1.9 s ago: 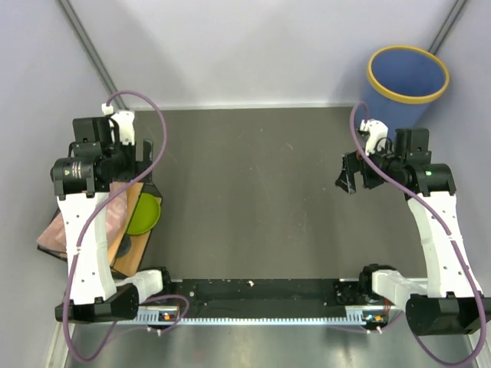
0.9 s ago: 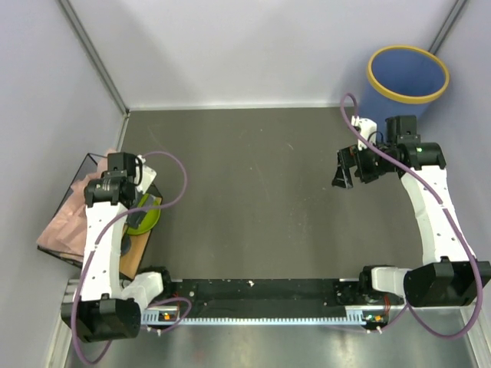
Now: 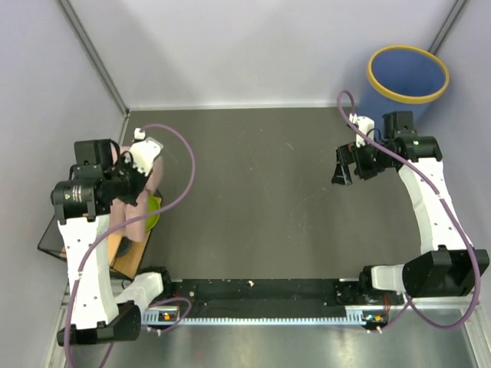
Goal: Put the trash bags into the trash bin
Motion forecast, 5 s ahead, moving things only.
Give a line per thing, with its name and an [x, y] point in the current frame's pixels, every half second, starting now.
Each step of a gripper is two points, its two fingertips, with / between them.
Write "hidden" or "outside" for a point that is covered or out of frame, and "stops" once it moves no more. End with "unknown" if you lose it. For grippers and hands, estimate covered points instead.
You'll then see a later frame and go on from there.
stack of pink plastic bags: [129, 192] [219, 172] [262, 185] [266, 190] [271, 194] [280, 205] [285, 211] [284, 208] [282, 214] [283, 220] [282, 225]
single pink plastic bag: [129, 192] [219, 172] [262, 185] [266, 190] [271, 194] [280, 205] [285, 211] [284, 208] [282, 214] [283, 220] [282, 225]
robot's left gripper: [143, 188]/[143, 188] [214, 175]/[214, 175] [248, 199]/[256, 218] [238, 178]/[249, 190] [260, 179]/[262, 181] [291, 218]/[291, 219] [264, 194]/[267, 210] [249, 185]/[258, 192] [286, 212]/[287, 215] [286, 245]/[286, 245] [282, 248]/[282, 248]
robot's right gripper: [333, 181]/[354, 173] [328, 181]/[348, 175] [326, 178]/[346, 175] [310, 166]/[326, 167] [309, 158]/[324, 161] [319, 161]/[334, 165] [321, 184]/[333, 182] [313, 201]/[317, 188] [318, 176]/[329, 173] [310, 182]/[324, 179] [287, 198]/[295, 185]

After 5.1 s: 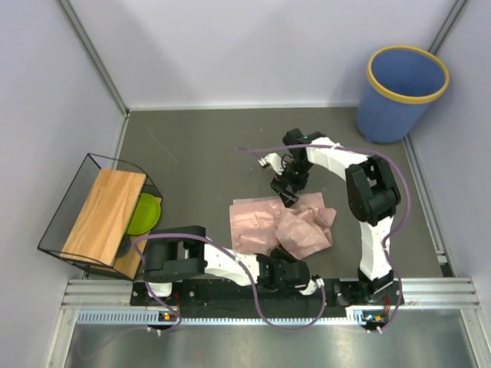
stack of pink plastic bags: [282, 225] [281, 226] [282, 209] [282, 192] [278, 195] [275, 196] [275, 195] [275, 194] [273, 197] [272, 208] [270, 218]
single pink plastic bag: [282, 225] [281, 226] [282, 209] [282, 192] [278, 195] [275, 196] [275, 195] [275, 194] [273, 197] [272, 208] [270, 218]
robot's left gripper: [282, 248]/[282, 248] [282, 249]/[282, 249] [280, 230]/[276, 243] [250, 182]/[260, 201] [269, 176]/[275, 194] [277, 174]/[279, 190] [268, 165]/[269, 186] [275, 179]/[272, 199] [275, 184]/[275, 184] [259, 253]/[259, 253] [255, 228]/[248, 256]
robot's right gripper: [287, 209]/[293, 193] [286, 207]/[286, 207] [304, 156]/[304, 156] [298, 172]/[298, 172] [291, 168]/[291, 168] [289, 172]/[289, 172] [290, 173]/[290, 173] [290, 173]/[290, 173] [290, 165]/[290, 165] [285, 163]/[297, 150] [294, 192]/[304, 180]

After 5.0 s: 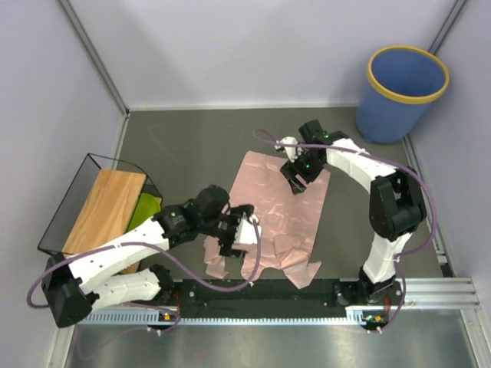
single pink plastic bag: [270, 219] [269, 221] [268, 222] [268, 222] [268, 222] [267, 222] [266, 220] [266, 217] [265, 215] [256, 209] [240, 198]
robot's left gripper: [253, 224]/[248, 251] [234, 188]/[243, 210] [230, 180]/[242, 193] [247, 192]/[259, 203] [251, 186]/[263, 198] [249, 186]/[262, 197] [248, 185]/[262, 195] [259, 182]/[273, 187] [262, 178]/[274, 182] [250, 188]/[250, 188] [234, 170]/[234, 170]
robot's right gripper: [294, 193]/[304, 180] [294, 193]/[294, 193] [285, 186]/[285, 186] [295, 185]/[306, 181] [302, 187]/[316, 183] [306, 185]/[313, 183] [302, 178]/[302, 178] [286, 180]/[286, 180] [258, 174]/[258, 174] [273, 170]/[280, 171] [287, 206]/[288, 206]

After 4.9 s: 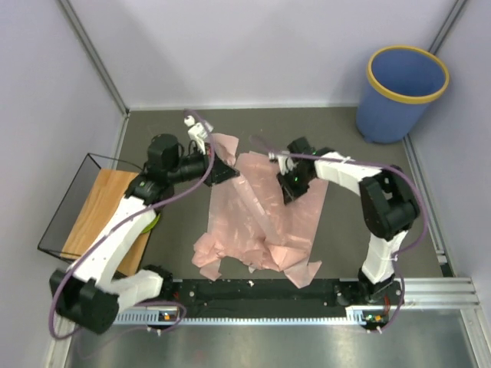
stack of pink plastic bags: [266, 220] [270, 200] [272, 194] [272, 208] [272, 218] [272, 218] [272, 218] [269, 221] [264, 229] [264, 242] [264, 242]
single pink plastic bag: [246, 203] [193, 158] [154, 120] [177, 127] [193, 129] [196, 122] [196, 128] [212, 130] stops
robot's left gripper: [239, 172]/[239, 172] [182, 133]/[182, 133] [108, 69]/[108, 69] [164, 53]/[164, 53] [203, 84]/[204, 85] [199, 92]/[218, 103] [204, 92]/[222, 105] [200, 91]/[219, 104] [191, 115]/[210, 126] [181, 132]/[200, 141] [181, 134]/[200, 143]
robot's right gripper: [286, 203]/[287, 202] [290, 204]/[290, 204] [290, 204]/[290, 204] [289, 205]/[290, 204] [307, 180]/[322, 169] [311, 174]/[326, 164] [315, 174]/[328, 165] [314, 176]/[314, 176] [295, 194]/[295, 194] [301, 242]/[300, 223] [281, 200]/[287, 186]

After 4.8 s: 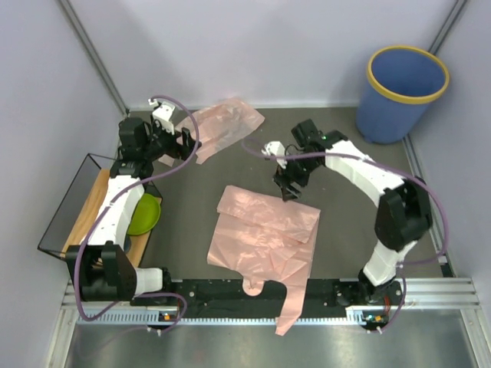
stack of pink plastic bags: [264, 242] [264, 242] [268, 221] [267, 219] [265, 222] [266, 224] [266, 225] [266, 227] [266, 225] [265, 209] [264, 188]
robot's left gripper: [181, 133]/[200, 143] [179, 134]/[198, 143] [174, 135]/[193, 142] [171, 137]/[190, 143] [171, 142]/[190, 148] [185, 156]/[200, 167] [224, 182]/[229, 205] [258, 223]/[253, 237] [254, 228]/[253, 232] [247, 199]/[249, 224] [225, 188]/[239, 193]
robot's right gripper: [284, 201]/[288, 185] [280, 209]/[284, 201] [286, 192]/[286, 192] [282, 192]/[282, 192] [277, 207]/[277, 207] [269, 252]/[273, 226] [284, 212]/[294, 198] [274, 212]/[284, 202] [270, 218]/[275, 213] [272, 215]/[272, 215] [265, 180]/[265, 180]

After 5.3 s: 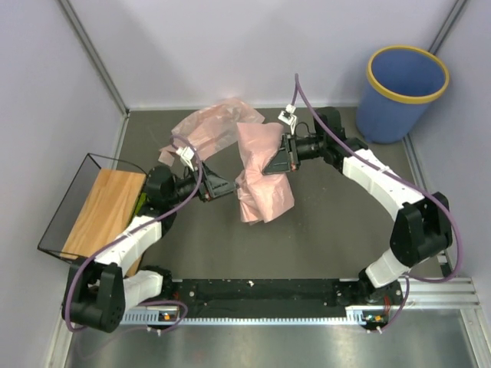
stack of pink plastic bags: [263, 173] [249, 184] [223, 170] [169, 146] [107, 166] [80, 203] [86, 203] [100, 203] [100, 210] [98, 213] [97, 214]
robot's left gripper: [233, 189]/[239, 185] [242, 185]/[240, 178] [239, 172]/[239, 172] [181, 150]/[181, 150] [112, 174]/[112, 174] [96, 207]/[96, 207] [81, 183]/[107, 195] [79, 181]/[109, 196] [111, 208]/[126, 217] [91, 205]/[111, 215] [81, 185]/[111, 201]
robot's right gripper: [263, 173]/[263, 173] [248, 182]/[248, 182] [241, 184]/[241, 183] [257, 178]/[263, 168] [259, 184]/[266, 174] [261, 189]/[267, 179] [261, 190]/[267, 180] [260, 191]/[266, 182] [259, 192]/[266, 184] stops

